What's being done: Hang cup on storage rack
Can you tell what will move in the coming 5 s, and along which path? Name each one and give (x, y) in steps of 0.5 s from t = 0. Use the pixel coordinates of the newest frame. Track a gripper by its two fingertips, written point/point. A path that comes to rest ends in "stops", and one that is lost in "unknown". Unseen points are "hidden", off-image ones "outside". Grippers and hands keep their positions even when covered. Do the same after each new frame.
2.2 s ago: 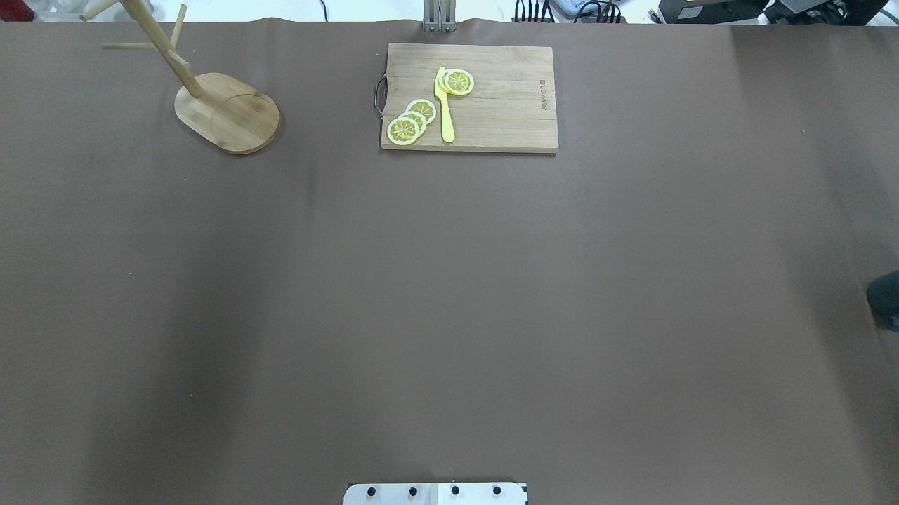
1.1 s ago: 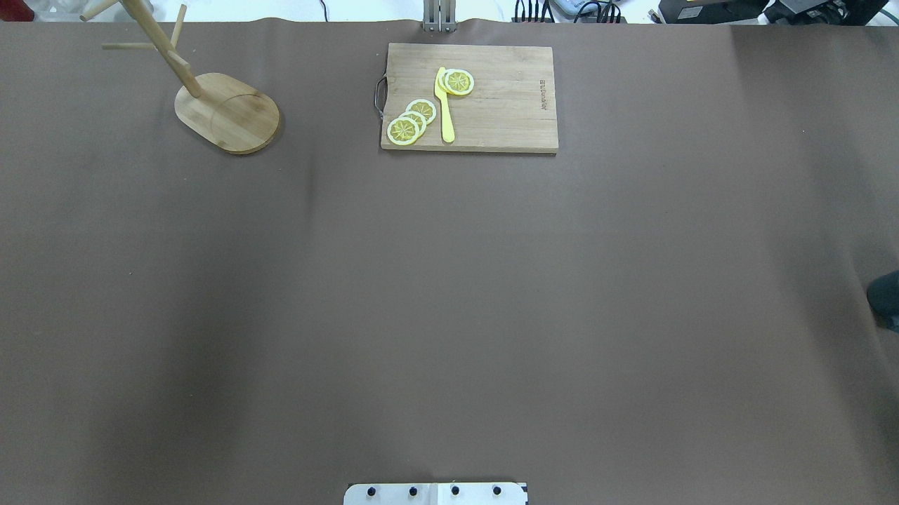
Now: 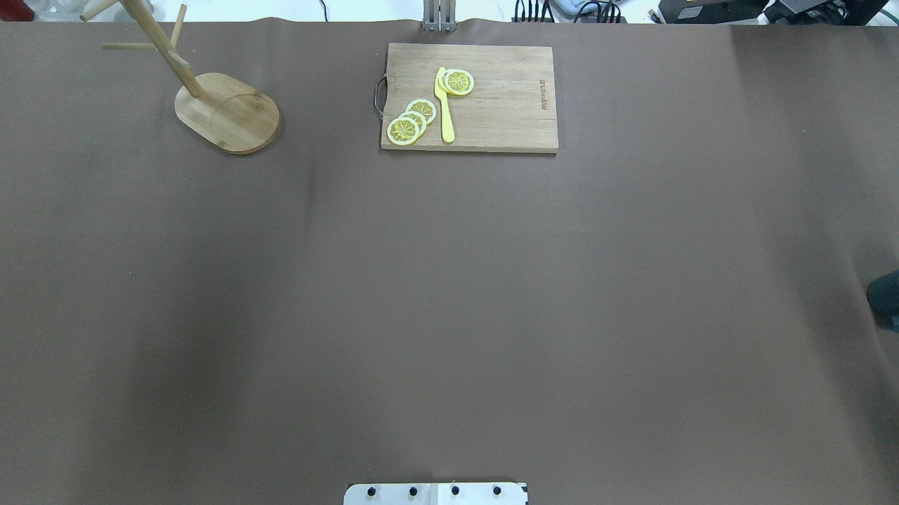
dark blue mug: (893, 297) (893, 297) (893, 297) (893, 297) (895, 299) (882, 270) (828, 228) (764, 184) (657, 181) hidden hidden
robot's right gripper: outside outside outside outside outside outside (896, 198)/(898, 199) (804, 182)/(806, 183) (668, 189)/(669, 191) (558, 206)/(559, 208) (463, 201)/(463, 203)

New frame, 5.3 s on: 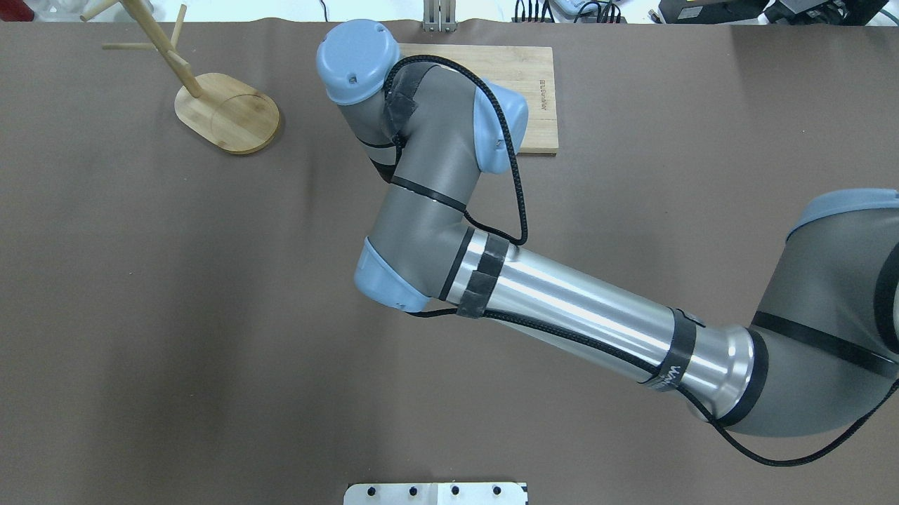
robot's left gripper: outside outside outside outside outside outside outside (38, 120)/(63, 162) (150, 104)/(170, 147) (227, 126)/(249, 168) (287, 171)/(318, 202)
robot's right gripper: (428, 203)/(428, 205) (409, 227)/(409, 229) (409, 223)/(409, 240) (440, 153)/(456, 202) (561, 113)/(602, 151) (696, 110)/(753, 128) (850, 136)/outside outside outside outside outside

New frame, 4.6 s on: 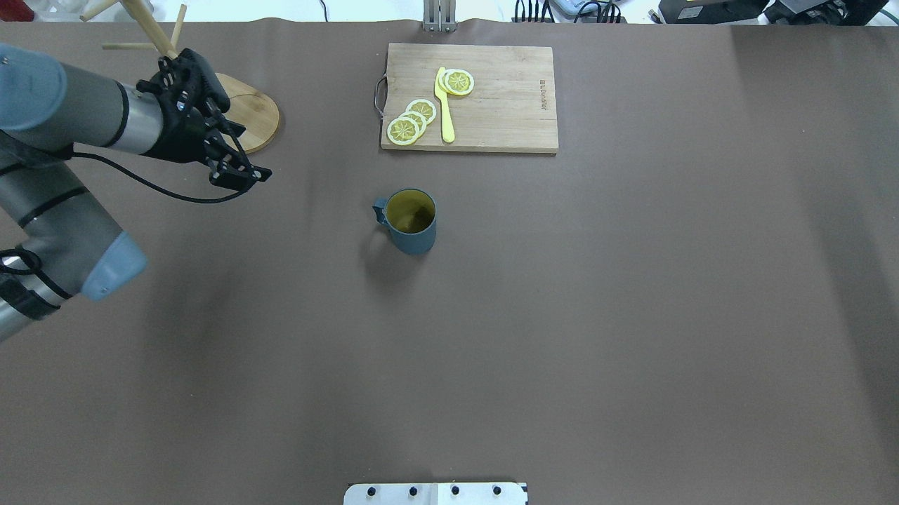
robot's left gripper: (245, 136)/(269, 176) (299, 182)/(332, 209) (333, 216)/(370, 240) (335, 209)/(371, 230) (349, 206)/(381, 223) (361, 207)/(389, 222) (368, 209)/(390, 221) (373, 210)/(389, 218) (378, 208)/(392, 216) (381, 209)/(392, 215) (389, 208)/(391, 210)

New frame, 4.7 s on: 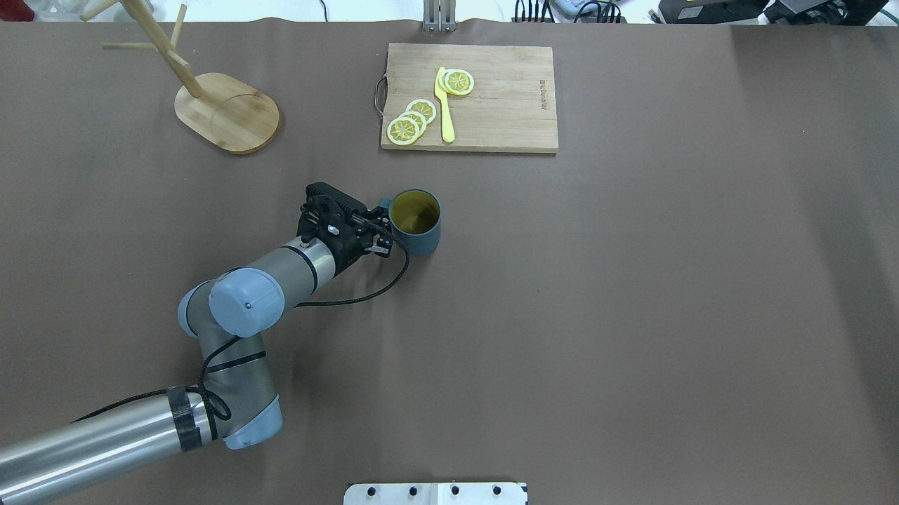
dark blue mug: (413, 222) (420, 205) (428, 187) (419, 149) (397, 92) (361, 40) (295, 9) hidden hidden hidden (178, 0)
robot's left gripper: (383, 209)/(392, 214) (392, 204)/(393, 205) (401, 190)/(403, 190) (411, 174)/(413, 173) (402, 130)/(402, 128) (382, 85)/(382, 83) (327, 39)/(326, 36) (272, 5)/(271, 2) (249, 2)/outside (226, 2)/outside (216, 12)/(215, 10)

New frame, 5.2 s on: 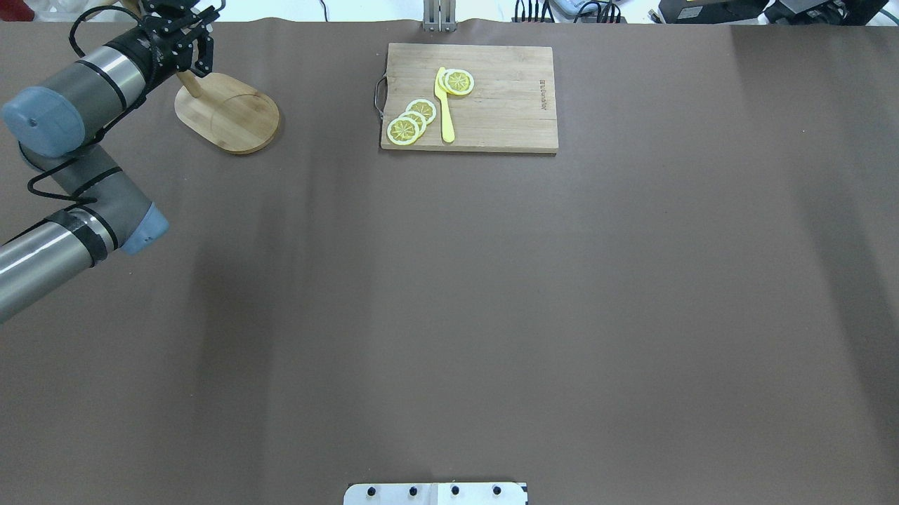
dark blue mug: (178, 0) (185, 2) (193, 6) stops
robot's left gripper: (215, 15)/(214, 12) (224, 28)/(222, 26) (231, 40)/(229, 37) (237, 56)/(213, 26) (234, 72)/(194, 23) (230, 74)/(190, 22) (222, 82)/(181, 26) (209, 110)/(175, 46) (181, 156)/(176, 123) (153, 171)/(174, 175) (109, 158)/(141, 186)

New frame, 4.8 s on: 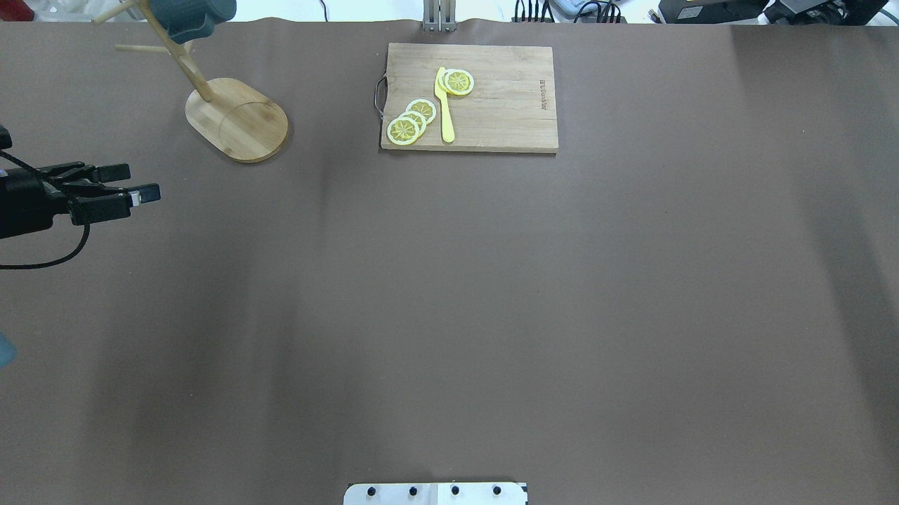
robot's left gripper: (131, 170)/(159, 189) (67, 143)/(104, 177) (16, 143)/(59, 180) outside/(9, 197) outside outside outside outside outside stops

